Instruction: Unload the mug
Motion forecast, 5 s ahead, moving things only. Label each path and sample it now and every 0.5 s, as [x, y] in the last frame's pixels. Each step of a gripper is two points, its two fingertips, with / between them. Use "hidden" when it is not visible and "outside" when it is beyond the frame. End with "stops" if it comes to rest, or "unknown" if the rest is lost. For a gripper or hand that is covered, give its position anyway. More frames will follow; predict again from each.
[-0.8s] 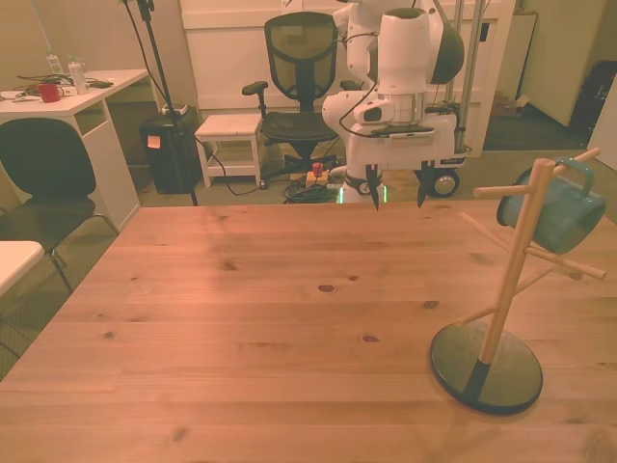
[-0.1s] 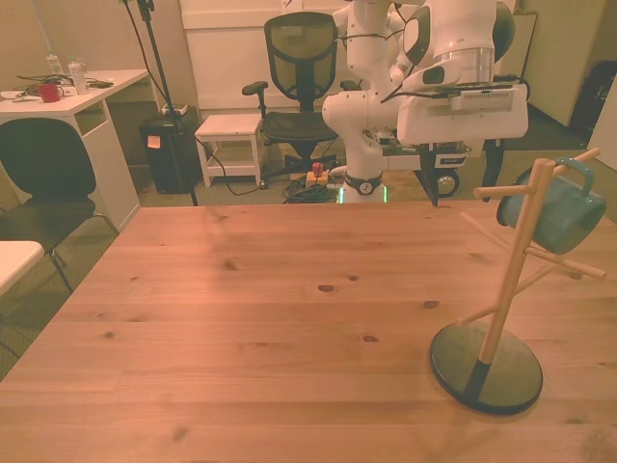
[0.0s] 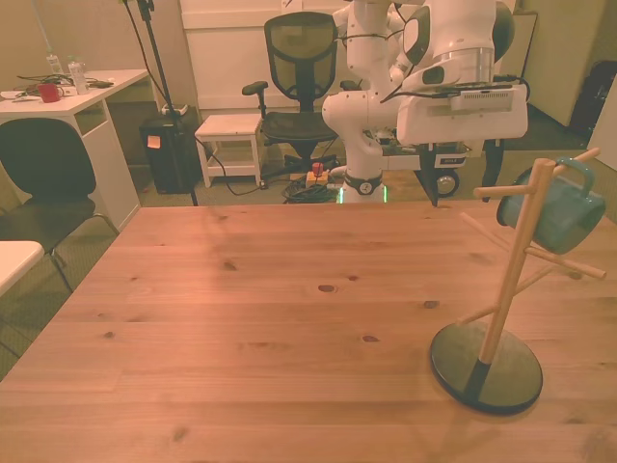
blue enamel mug: [552, 205] [552, 205] [552, 205] [552, 205] [552, 205] [553, 206] [555, 207] [555, 205] [552, 193] [569, 182] [590, 179]
gripper: [438, 201]/[485, 197] [463, 196]/[511, 192] [515, 205]/[566, 198] [536, 197]/[589, 193] [535, 207]/[589, 202] [539, 206]/[582, 202] [554, 204]/[568, 203] [562, 201]/[563, 201] [574, 190]/[574, 190] [596, 178]/[596, 178] outside

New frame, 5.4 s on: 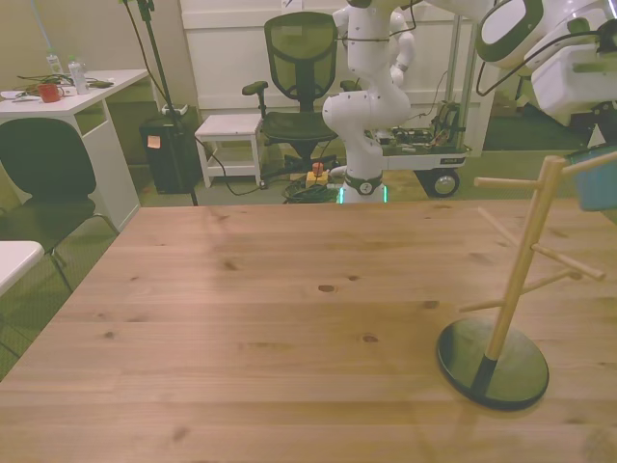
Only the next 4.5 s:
blue enamel mug: [605, 177] [533, 187] [462, 197] [405, 217] [379, 245] [368, 256] [364, 259] stops
gripper: outside [592, 190]/[592, 190] [475, 178]/[475, 178] [424, 217]/[424, 217] [396, 246]/[396, 246] [390, 256]/[390, 256] [384, 261]/[384, 261] [385, 262]/[385, 262] [380, 250]/[386, 250] [367, 205]/[393, 207]

